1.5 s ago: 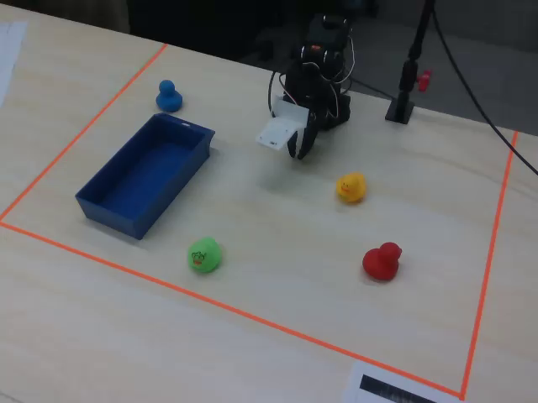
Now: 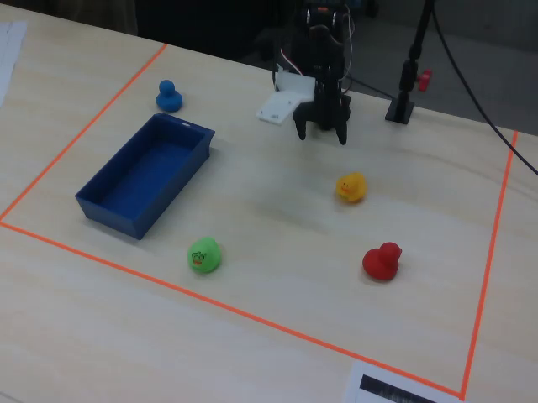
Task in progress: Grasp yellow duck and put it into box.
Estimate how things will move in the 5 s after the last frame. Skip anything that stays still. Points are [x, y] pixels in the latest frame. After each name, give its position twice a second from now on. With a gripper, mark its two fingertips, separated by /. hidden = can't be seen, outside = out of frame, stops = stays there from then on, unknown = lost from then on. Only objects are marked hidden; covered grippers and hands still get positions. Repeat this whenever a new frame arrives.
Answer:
yellow rubber duck: [351, 187] [351, 187] [351, 187] [351, 187] [338, 183] [274, 165] [209, 146] [164, 144] [147, 167] [141, 172] [138, 173]
black robot gripper: [303, 139]/[343, 144] [321, 146]/[361, 156] [339, 154]/[379, 167] [339, 169]/[379, 181] [322, 175]/[358, 186] [264, 159]/[287, 169] [206, 142]/[215, 152] [189, 136]/[192, 144] [236, 146]/[240, 151] [284, 155]/[290, 157] [294, 157]/[302, 161]

